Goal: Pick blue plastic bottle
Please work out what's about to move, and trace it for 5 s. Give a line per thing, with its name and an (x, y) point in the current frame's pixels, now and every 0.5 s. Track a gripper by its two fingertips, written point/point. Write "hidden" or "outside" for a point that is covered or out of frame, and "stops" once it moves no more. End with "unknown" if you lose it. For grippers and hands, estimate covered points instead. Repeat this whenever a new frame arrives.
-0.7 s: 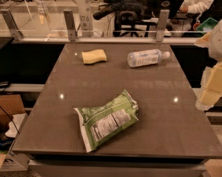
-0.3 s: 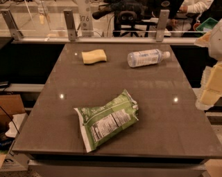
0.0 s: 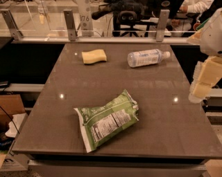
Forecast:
clear blue plastic bottle: (147, 58) (147, 58) (147, 58) (147, 58) (147, 58) (148, 58) (148, 59) (148, 58) (149, 57) (148, 47) (146, 34)
robot gripper: (194, 101)/(188, 41) (181, 85)/(177, 36) (173, 74)/(169, 33) (168, 69)/(163, 33) (162, 68)/(156, 36) (158, 68)/(153, 42) (153, 68)/(149, 48) (151, 68)/(147, 52) (151, 66)/(148, 55) (151, 56)/(148, 45) (148, 45)/(146, 32)

